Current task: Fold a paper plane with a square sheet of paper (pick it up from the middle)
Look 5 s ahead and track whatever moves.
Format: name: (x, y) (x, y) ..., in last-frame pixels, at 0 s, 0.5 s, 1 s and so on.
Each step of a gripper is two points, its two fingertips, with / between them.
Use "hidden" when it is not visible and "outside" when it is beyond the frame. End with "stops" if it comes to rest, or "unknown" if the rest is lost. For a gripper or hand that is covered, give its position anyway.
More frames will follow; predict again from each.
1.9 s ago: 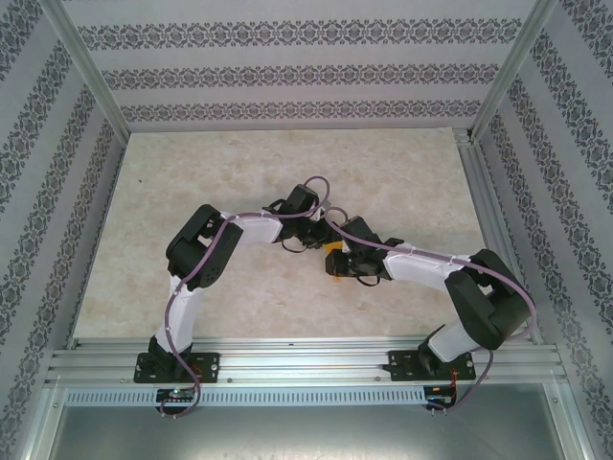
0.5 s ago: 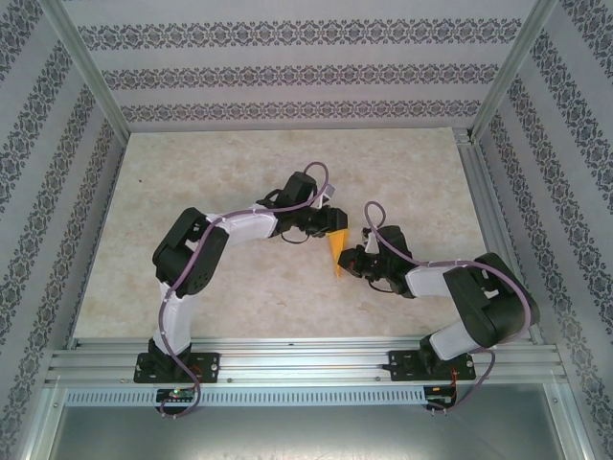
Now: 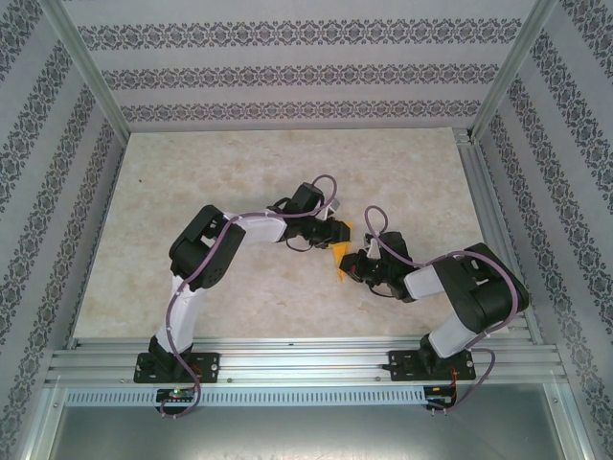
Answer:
robot's right gripper: (337, 265)/(337, 265) (337, 259)/(344, 262) (340, 267)/(349, 270) (345, 269)/(348, 270) (343, 267)/(349, 269) (337, 260)/(338, 261) (338, 268)/(339, 268) (342, 269)/(342, 269) (340, 266)/(341, 267) (342, 274)/(343, 274) (347, 272)/(347, 272)

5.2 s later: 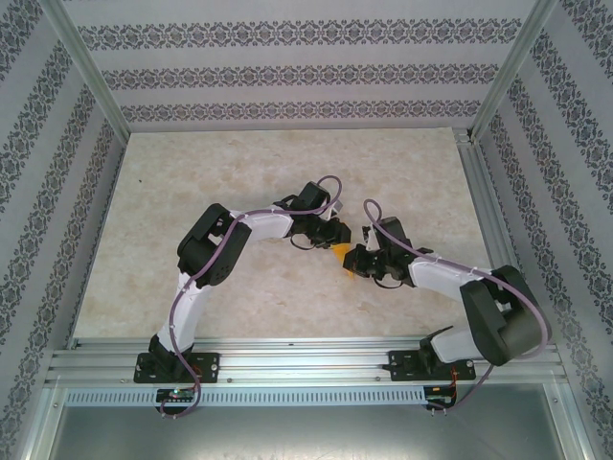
robot's left gripper: (345, 244)/(350, 242) (344, 243)/(350, 241) (339, 231)/(346, 228) (347, 248)/(351, 247) (343, 253)/(345, 252) (341, 251)/(342, 251) (336, 237)/(337, 237) (331, 229)/(332, 229) (330, 228)/(332, 227) (324, 217)/(331, 215) (310, 206)/(319, 203)
robot's right gripper: (343, 264)/(343, 265) (342, 266)/(342, 266) (341, 266)/(341, 266) (341, 266)/(341, 266) (341, 266)/(341, 266) (341, 266)/(341, 266) (342, 267)/(342, 267) (342, 267)/(342, 267) (343, 268)/(343, 268) (360, 244)/(364, 246) (343, 246)/(350, 249)

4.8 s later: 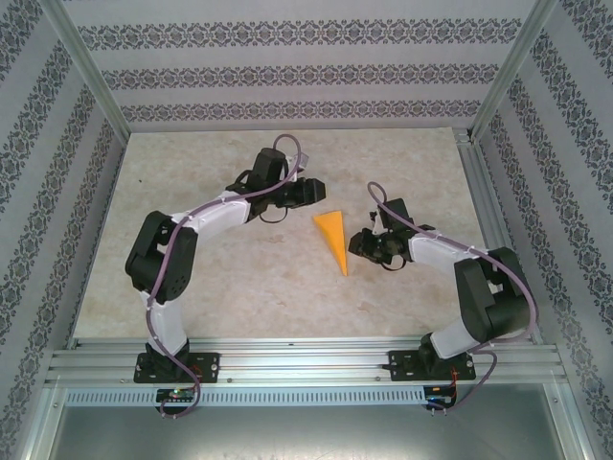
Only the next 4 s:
orange folded paper: (332, 235) (332, 235) (336, 225) (340, 215) stops
robot's left gripper: (318, 197)/(327, 194) (306, 214)/(315, 210) (303, 216)/(311, 212) (289, 213)/(297, 209) (283, 217)/(291, 213) (274, 209)/(284, 205) (192, 213)/(225, 203) (170, 219)/(204, 214) (176, 217)/(209, 214)
robot's right gripper: (350, 249)/(358, 253) (334, 245)/(340, 247) (324, 251)/(330, 251) (336, 234)/(336, 234) (343, 225)/(345, 225) (345, 192)/(363, 190) (417, 220)/(451, 228) (413, 197)/(446, 203) (405, 209)/(438, 212)

